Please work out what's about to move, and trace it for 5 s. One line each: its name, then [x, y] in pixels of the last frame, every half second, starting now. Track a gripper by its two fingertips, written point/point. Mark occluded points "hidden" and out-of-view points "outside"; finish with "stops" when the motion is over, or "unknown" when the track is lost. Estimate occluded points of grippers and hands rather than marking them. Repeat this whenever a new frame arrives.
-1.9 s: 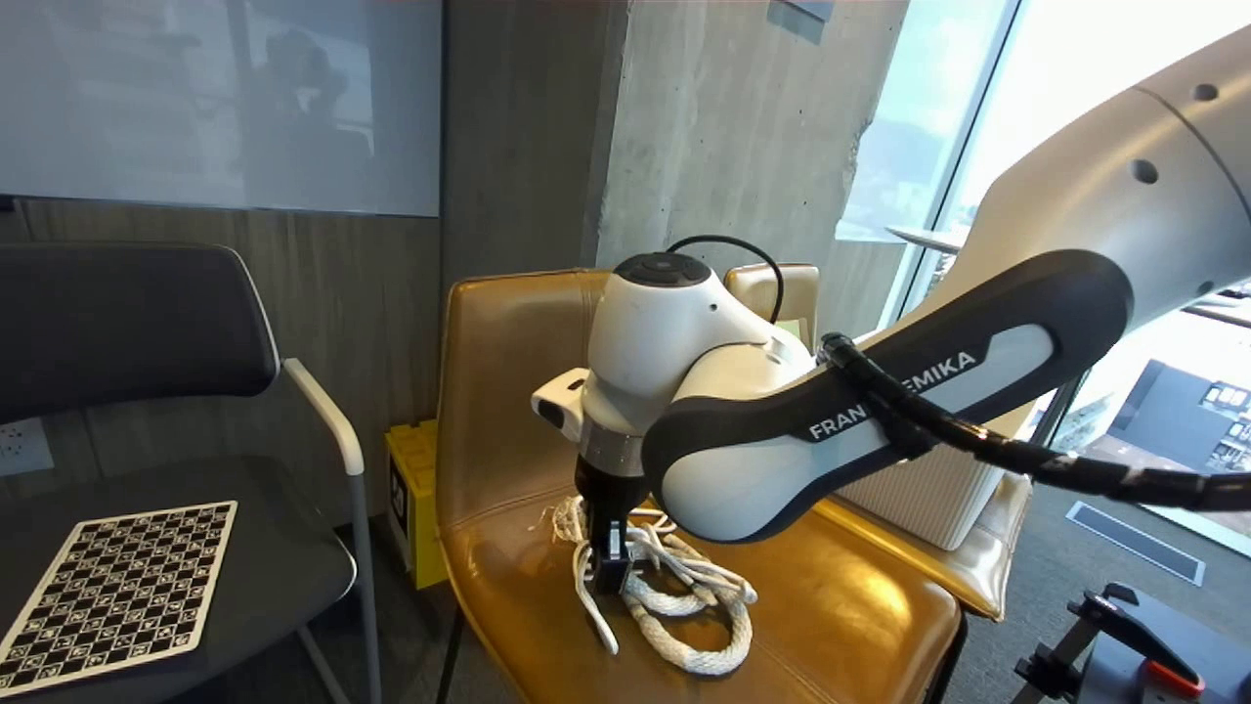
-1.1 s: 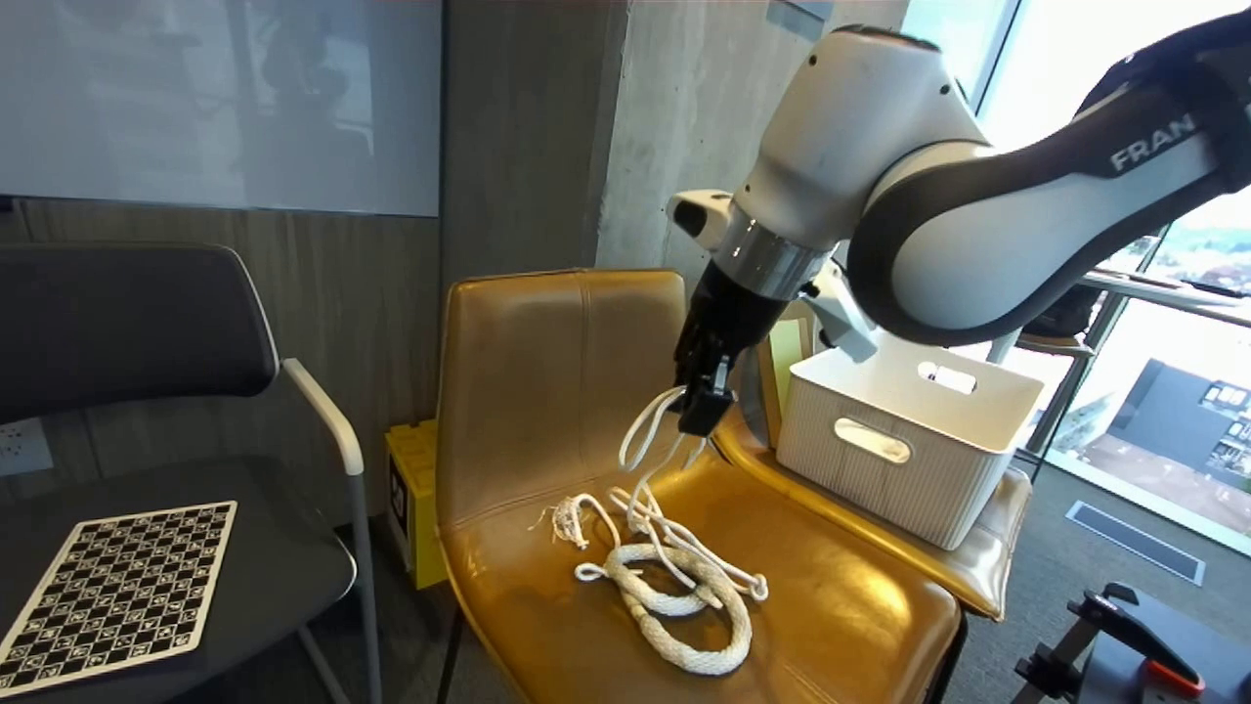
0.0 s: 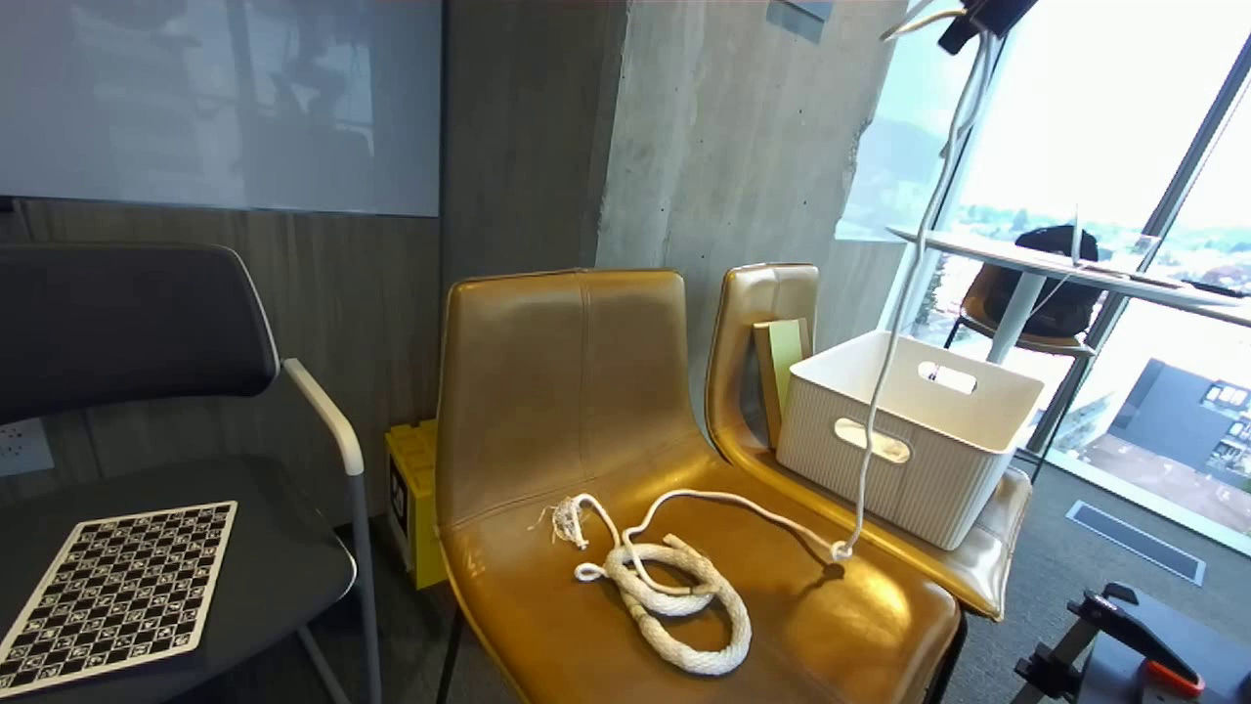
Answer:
long thin white rope: [860, 401] [824, 373] [872, 391] [855, 379] [862, 390] [850, 413] [839, 433] [821, 454] stops
gripper: [945, 52]/[945, 52] outside outside outside [987, 114]/[987, 114] [964, 240]/[964, 240] [939, 292]/[943, 297] [883, 288]/[904, 316] [839, 343]/[877, 389] [801, 379]/[849, 439] [796, 383]/[838, 436]

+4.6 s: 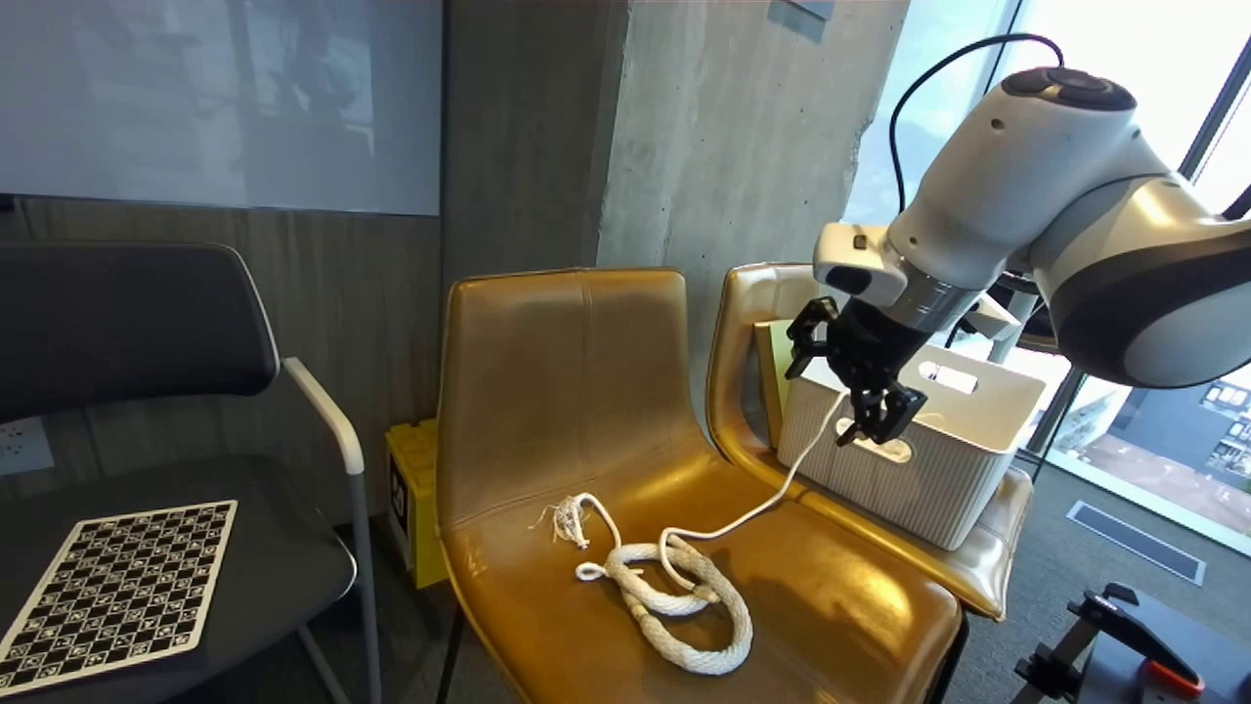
long thin white rope: [821, 454] [821, 457] [821, 459] [823, 454] [825, 450] [870, 385] [932, 309] [959, 294] [937, 358] hidden hidden
gripper: [792, 378]/[840, 438] [805, 395]/[847, 446] [816, 456]/[854, 498] [820, 475]/[833, 490] [833, 427]/[835, 429] [896, 284]/[897, 285] [989, 144]/[989, 145] [1028, 119]/[1028, 119] [966, 264]/[967, 265] [934, 298]/[942, 307] [884, 327]/[919, 363]

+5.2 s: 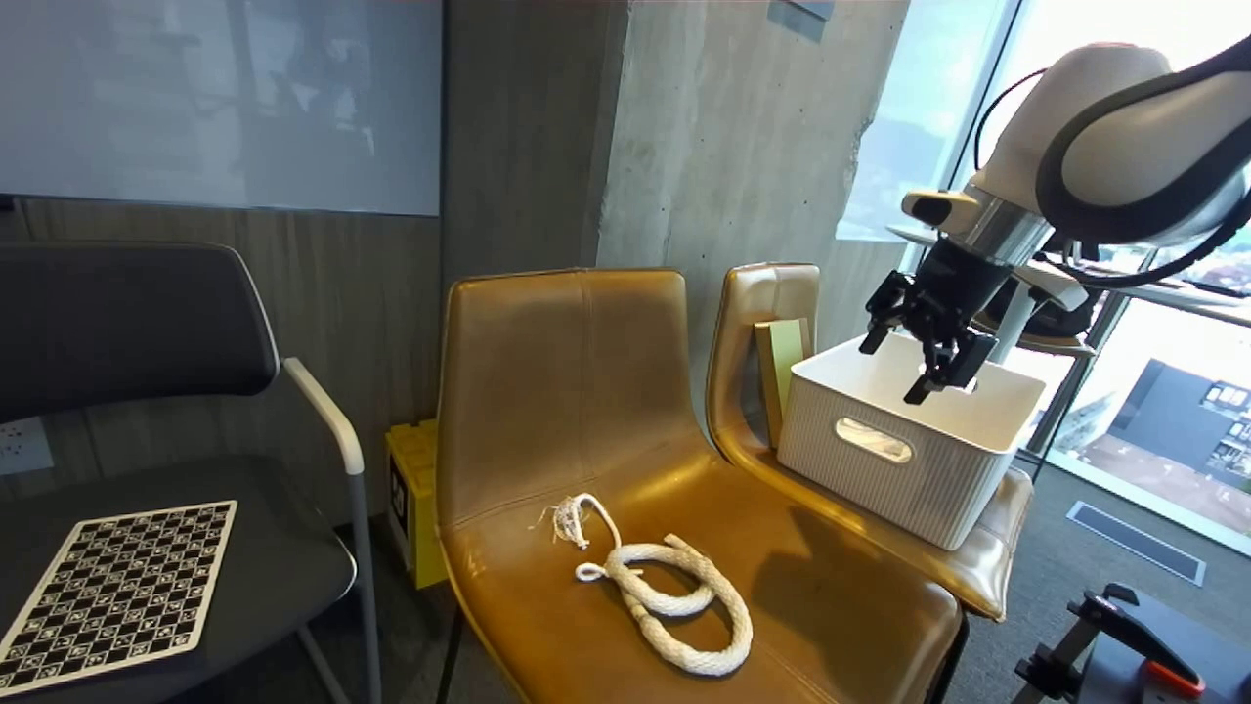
thick white braided rope: [682, 604] [682, 604] [682, 604] [680, 604] [668, 603] [653, 600] [653, 600] [653, 600] [654, 600] [656, 597] [674, 595]
gripper: [866, 355]/[909, 400] [817, 429]/[875, 490] [759, 513]/[819, 578] [739, 612]/[804, 678] [725, 607]/[792, 672] [702, 591]/[771, 659] [680, 564]/[749, 632] [670, 516]/[731, 576] [690, 576]/[753, 633] [691, 581]/[753, 637] [720, 583]/[745, 606]

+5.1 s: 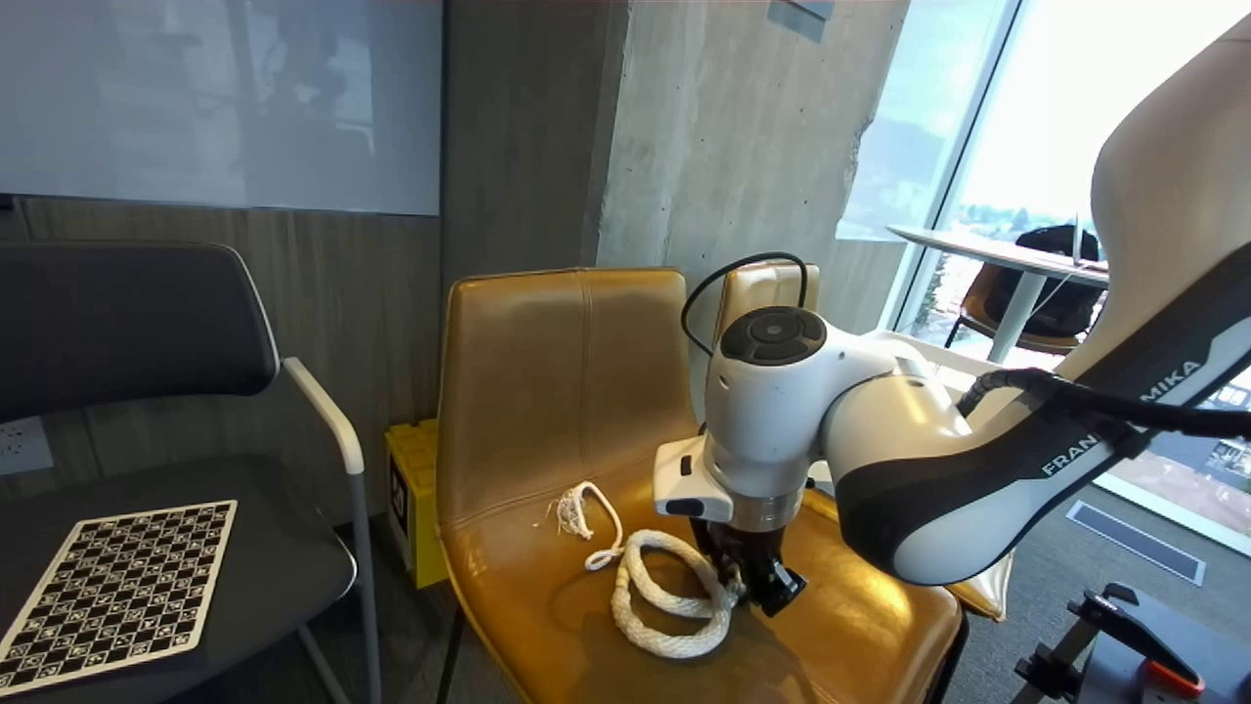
thick white braided rope: [676, 594] [698, 534] [723, 459] [796, 333] [889, 216] [1001, 151] [1000, 180] [952, 248] [932, 293] hidden hidden
short frayed white rope: [590, 524] [599, 506] [606, 505] stops
gripper: [724, 582]/[744, 600] [754, 505]/[760, 511] [804, 353]/[809, 359] [880, 205]/[883, 211] [1011, 31]/[1012, 37] outside [1097, 18]/[1098, 21] [1036, 129]/[1037, 132] [1000, 185]/[1002, 188] [989, 207]/[1000, 222] [888, 288]/[922, 323]

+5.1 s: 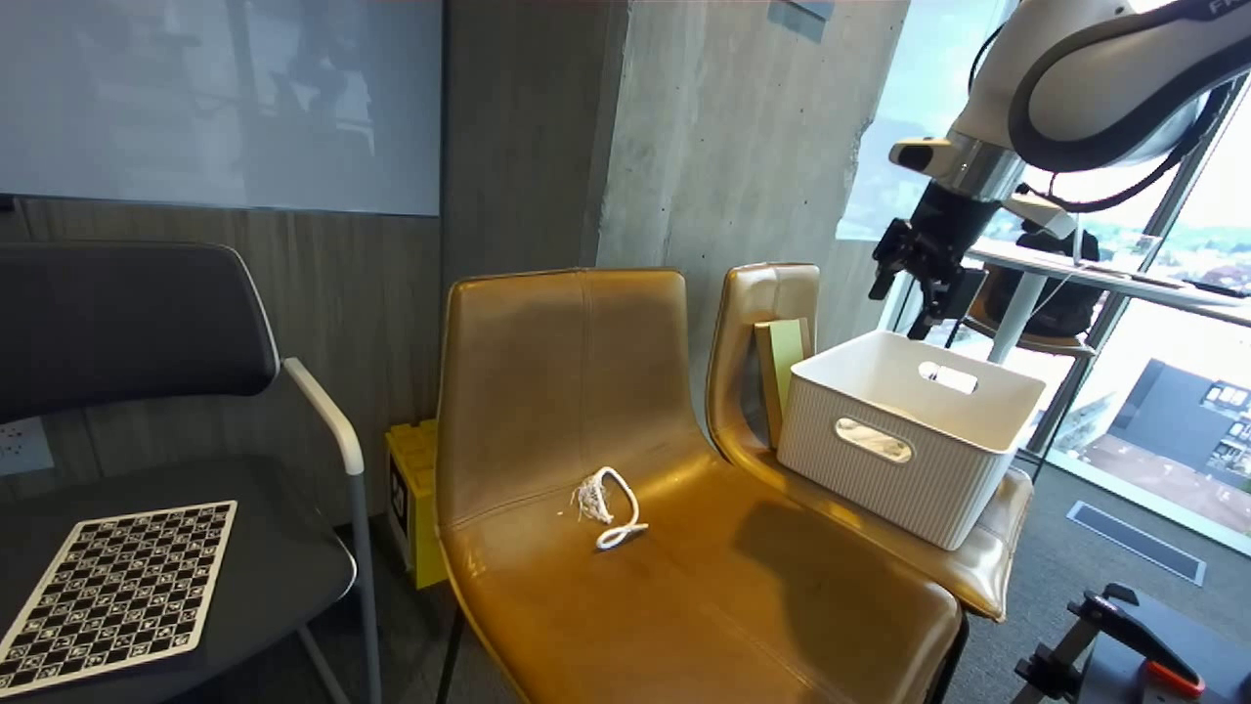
short frayed white rope: [610, 506] [610, 506] [610, 506] [610, 506] [610, 506] [609, 507] [608, 508] [618, 497] [649, 457] [672, 401] [729, 343]
gripper: [877, 299]/[914, 336] [803, 350]/[853, 395] [727, 392]/[775, 439] [670, 456]/[716, 505] [621, 483]/[666, 535] [610, 498]/[651, 547] [613, 515]/[645, 554] [633, 509]/[642, 520] [677, 452]/[679, 455] [699, 356]/[701, 359] [758, 282]/[759, 284]

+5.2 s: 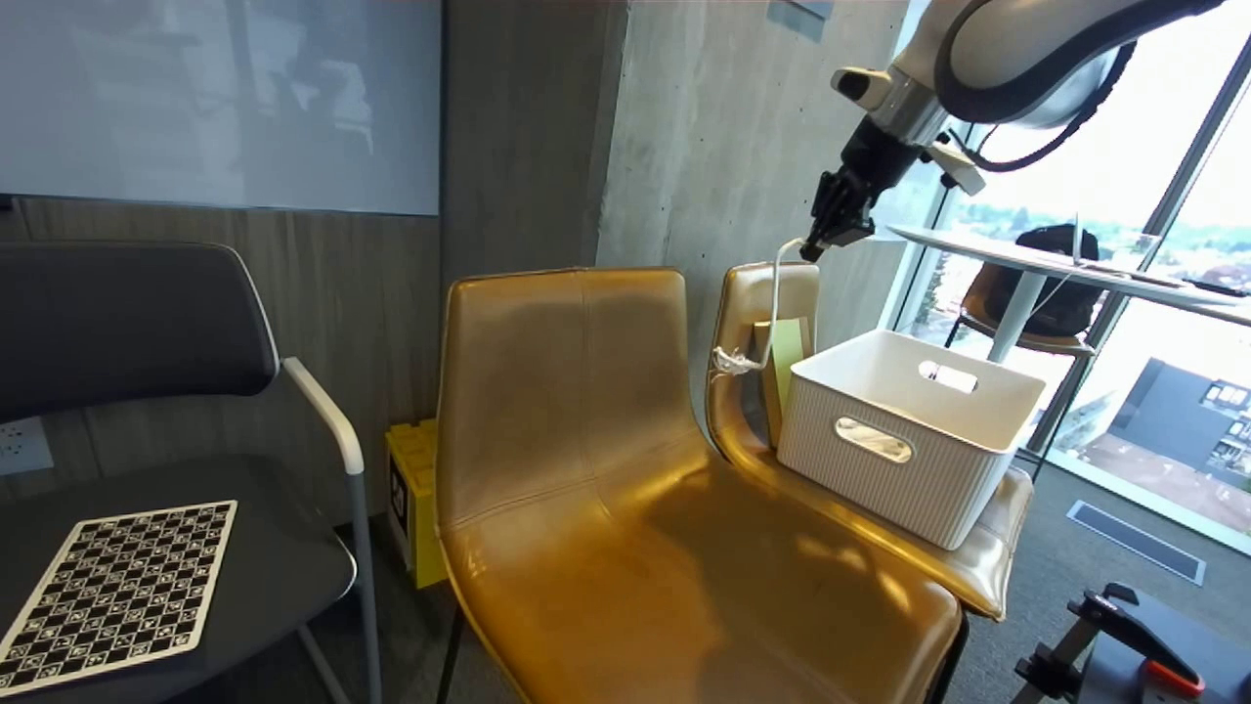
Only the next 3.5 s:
short frayed white rope: [760, 319] [889, 310] [1018, 301] [1033, 312] [989, 330] hidden hidden hidden
gripper: [804, 259]/[805, 261] [948, 211]/[949, 213] [1108, 214]/[1109, 216] [1100, 241]/[1101, 243] [1040, 247]/[1048, 257] [1014, 324]/[1044, 353] [1019, 386]/[1064, 422] [1019, 384]/[1064, 420]

